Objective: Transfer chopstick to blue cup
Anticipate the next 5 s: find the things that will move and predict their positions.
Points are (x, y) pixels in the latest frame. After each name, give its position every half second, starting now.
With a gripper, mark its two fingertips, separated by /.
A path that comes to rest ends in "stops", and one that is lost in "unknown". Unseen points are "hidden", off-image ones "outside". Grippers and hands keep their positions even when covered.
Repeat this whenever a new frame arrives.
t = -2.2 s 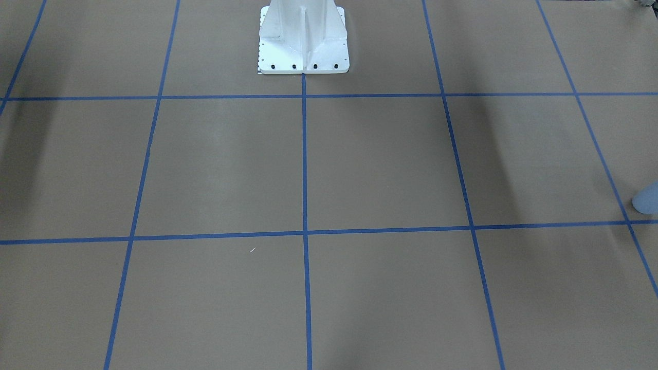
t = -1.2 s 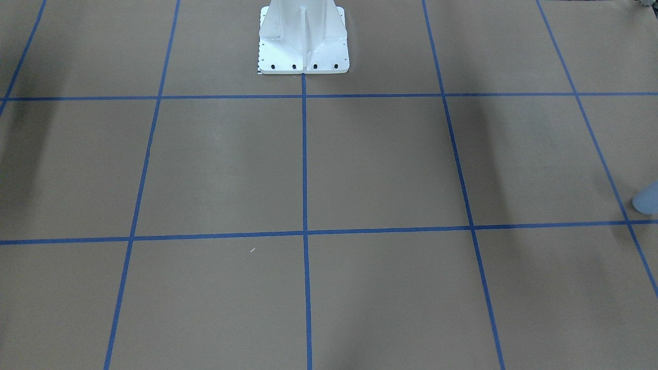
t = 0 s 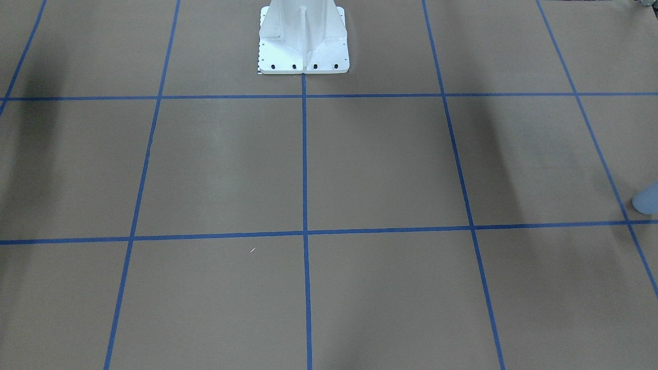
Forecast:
blue cup: (652, 198) (652, 198) (652, 198) (652, 198) (630, 190) (607, 180) (542, 171) (432, 161) (322, 151) (314, 152) (306, 153)
robot's left gripper: outside outside/(651, 172) outside/(635, 180) outside/(636, 185) (647, 185)/(645, 185) (639, 171)/(637, 170) (493, 167)/(491, 167) (363, 143)/(361, 143) (306, 147)/(304, 147) (294, 146)/(292, 146) (303, 142)/(278, 142)

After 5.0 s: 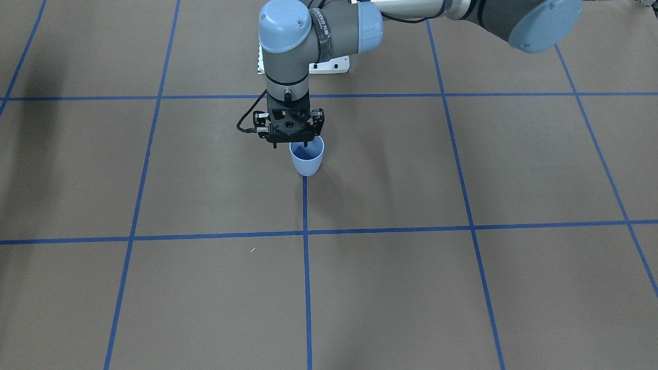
robot's left gripper: (302, 142)/(279, 143) (378, 160)/(335, 156) (571, 204)/(520, 191) outside outside outside outside outside stops

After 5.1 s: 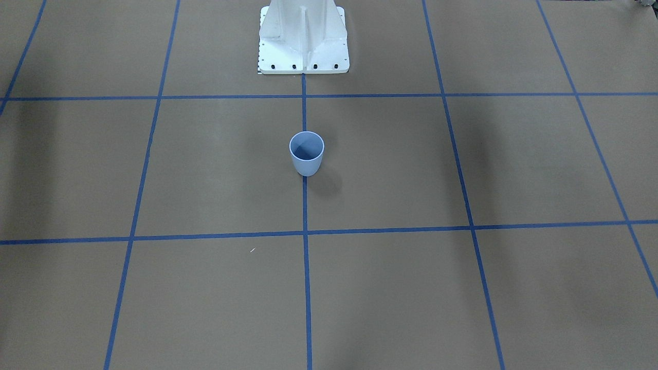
pink chopstick: hidden hidden hidden (140, 123) (210, 113) (281, 102) (285, 116) (286, 127) (287, 136) stops
robot's right gripper: outside outside outside (121, 106)/(117, 110) (244, 87)/(240, 91) (273, 87)/(270, 90) (277, 101)/(274, 104) (281, 110)/(277, 114) (293, 101)/(270, 119) (256, 134)/(211, 152) (125, 208)/(72, 217)

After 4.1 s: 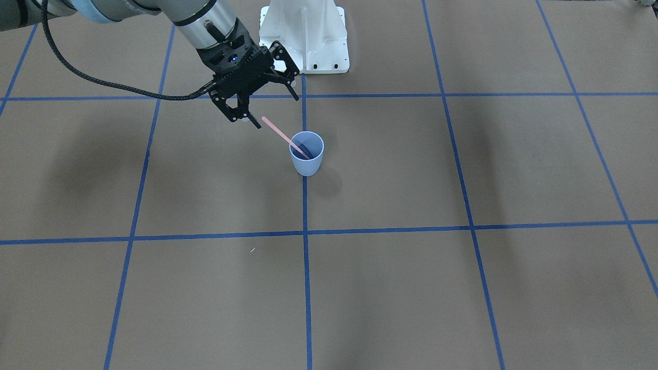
robot's right gripper: (293, 99)/(260, 123) (226, 159)/(179, 174) (84, 214)/(29, 223) outside outside outside stops

